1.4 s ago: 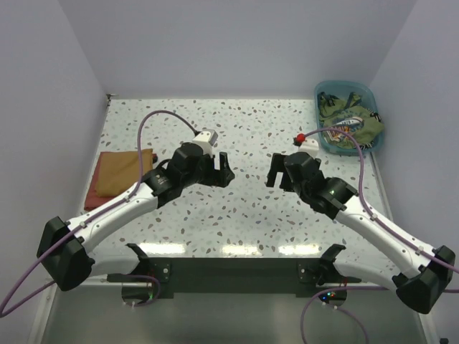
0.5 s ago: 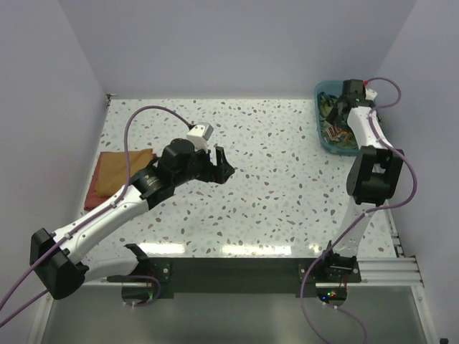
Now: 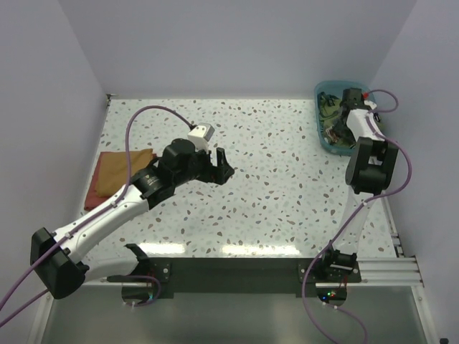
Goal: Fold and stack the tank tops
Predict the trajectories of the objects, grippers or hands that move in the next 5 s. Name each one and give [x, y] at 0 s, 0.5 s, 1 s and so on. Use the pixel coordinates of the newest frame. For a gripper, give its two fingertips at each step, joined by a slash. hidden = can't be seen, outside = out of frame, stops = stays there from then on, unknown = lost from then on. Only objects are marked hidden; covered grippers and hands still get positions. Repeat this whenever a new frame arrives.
olive green printed tank top: [349, 122] [346, 103] [343, 84] [299, 96] [249, 88] [241, 165] [240, 168] [240, 168] [240, 168] [233, 172] [225, 177]
robot's left gripper: [213, 165]/[234, 171] [212, 164]/[233, 170] [206, 159]/[227, 164] [197, 148]/[219, 151] [191, 137]/[213, 137] [202, 179]/[219, 176] [213, 192]/[229, 188] [213, 198]/[225, 194] [217, 195]/[225, 193] [223, 196]/[223, 196] [204, 186]/[204, 186]
robot's right gripper: [341, 137]/[350, 142] [354, 121]/[355, 121] [372, 56]/[372, 56] [299, 76]/[299, 76] [257, 86]/[257, 86] [263, 162]/[285, 168] [273, 177]/[290, 181] [277, 177]/[286, 178] [282, 173]/[295, 175] [284, 176]/[299, 180] [274, 175]/[288, 177]

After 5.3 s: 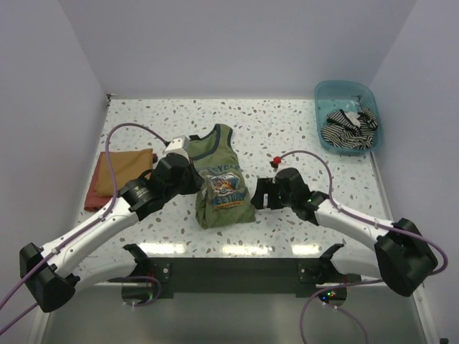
olive green printed tank top: [220, 179] [218, 178] [227, 175] [243, 171] [256, 168] [255, 165] [254, 160] [255, 158] [254, 158] [246, 143] [238, 128]
robot's left gripper: [203, 180]/[203, 180] [202, 181]/[202, 181] [200, 159]/[200, 159] [187, 141]/[187, 141] [196, 179]/[196, 179] [195, 151]/[195, 151] [198, 117]/[198, 117] [198, 116]/[198, 116] [197, 115]/[197, 115] [191, 111]/[191, 111] [155, 65]/[155, 65]
robot's right gripper: [252, 201]/[269, 199] [237, 203]/[245, 201] [243, 152]/[243, 152] [283, 87]/[283, 87] [258, 132]/[270, 134] [247, 159]/[260, 159] [230, 174]/[244, 173] [213, 174]/[232, 177] [218, 166]/[237, 170] [245, 156]/[245, 156] [303, 98]/[303, 98]

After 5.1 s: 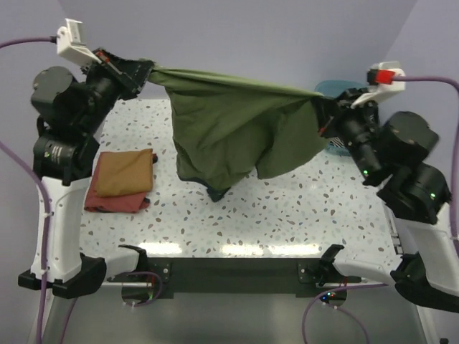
olive green printed tank top: [237, 125] [229, 121] [230, 85] [230, 105] [225, 156] [224, 158] [235, 159] [237, 159] [237, 159] [240, 150] [248, 100]
robot's left gripper: [149, 60]/[149, 60] [160, 42]/[160, 42] outside [170, 107]/[170, 107] [175, 197]/[177, 195] [162, 186]/[165, 184] [169, 202]/[173, 200] [187, 211]/[194, 209] [191, 216]/[196, 215] [196, 191]/[196, 191] [143, 67]/[143, 67]
robot's right gripper: [313, 94]/[313, 94] [285, 76]/[285, 76] [284, 17]/[284, 17] [285, 138]/[285, 138] [287, 191]/[303, 195] [286, 196]/[293, 198] [315, 175]/[315, 175] [314, 177]/[314, 177] [313, 178]/[313, 178] [317, 164]/[317, 164] [368, 67]/[368, 67]

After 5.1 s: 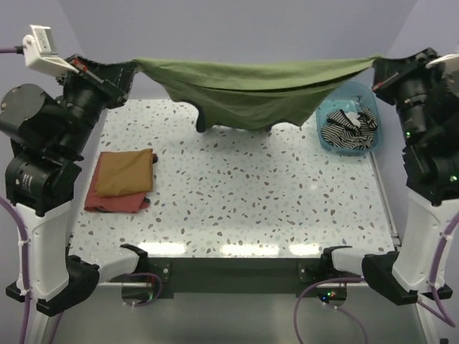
olive green printed tank top: [249, 92] [245, 131] [228, 105] [223, 58] [233, 123] [236, 158] [238, 166] stops
robot's left gripper: [135, 61]/[135, 61] [124, 36]/[124, 36] [166, 10]/[166, 10] outside [169, 161]/[169, 161] [170, 199]/[170, 199] [171, 219]/[174, 216] [168, 201]/[174, 196] [153, 129]/[158, 125] [131, 94]/[135, 90] [137, 102]/[141, 98]
robot's right gripper: [380, 59]/[380, 59] [398, 40]/[398, 40] [304, 35]/[304, 35] [350, 2]/[350, 2] [303, 174]/[303, 174] [313, 209]/[313, 209] [316, 213]/[321, 218] [301, 197]/[316, 204] [211, 209]/[221, 207] [170, 230]/[176, 227] [173, 233]/[178, 231]

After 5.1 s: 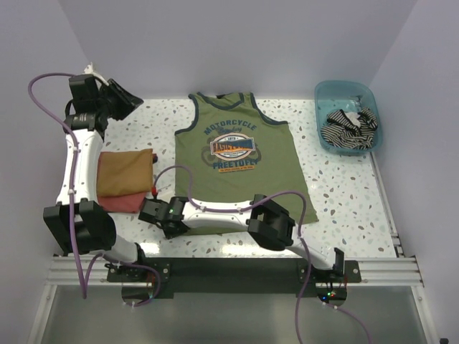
olive green printed tank top: [238, 168] [240, 168] [240, 168] [240, 168] [239, 168] [238, 168] [226, 168] [229, 168] [234, 168] stops
robot's left gripper: [138, 105]/[142, 100] [162, 141]/[166, 138] [174, 152]/[176, 150] [174, 144]/[177, 142] [175, 141]/[178, 139] [177, 138]/[177, 138] [160, 131]/[160, 131] [169, 122]/[169, 122] [205, 129]/[205, 129] [210, 129]/[212, 129] [204, 133]/[207, 132]
robot's right gripper: [174, 233]/[178, 231] [193, 236]/[193, 236] [191, 232]/[191, 232] [193, 231]/[193, 231] [197, 233]/[197, 233] [198, 233]/[198, 233] [179, 235]/[179, 235] [189, 230]/[189, 230] [219, 232]/[219, 232] [227, 235]/[231, 234] [219, 219]/[226, 218]

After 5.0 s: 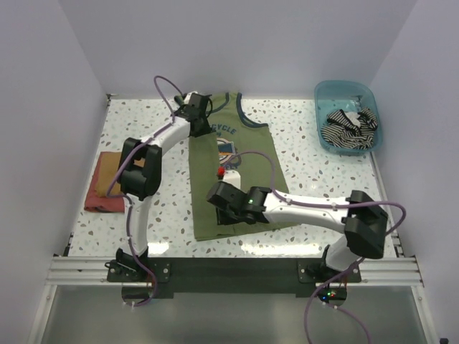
olive green printed tank top: [236, 168] [227, 170] [218, 173] [218, 173] [218, 173] [218, 173] [218, 173] [227, 173] [229, 173] [224, 172] [221, 172]
robot's left gripper: [204, 133]/[207, 132] [189, 141]/[189, 141] [185, 133]/[192, 130] [216, 134]/[222, 133] [256, 197]/[261, 198] [262, 227]/[269, 230] [265, 238]/[272, 242] [275, 242]/[275, 242] [274, 241]/[274, 241] [245, 236]/[245, 236] [226, 239]/[226, 239]
robot's right gripper: [219, 219]/[225, 217] [196, 234]/[201, 232] [183, 228]/[194, 223] [258, 137]/[267, 139] [261, 142]/[268, 143] [262, 143]/[264, 143] [263, 143]/[263, 143] [268, 142]/[268, 142] [278, 145]/[278, 145] [257, 135]/[257, 135] [235, 140]/[235, 140]

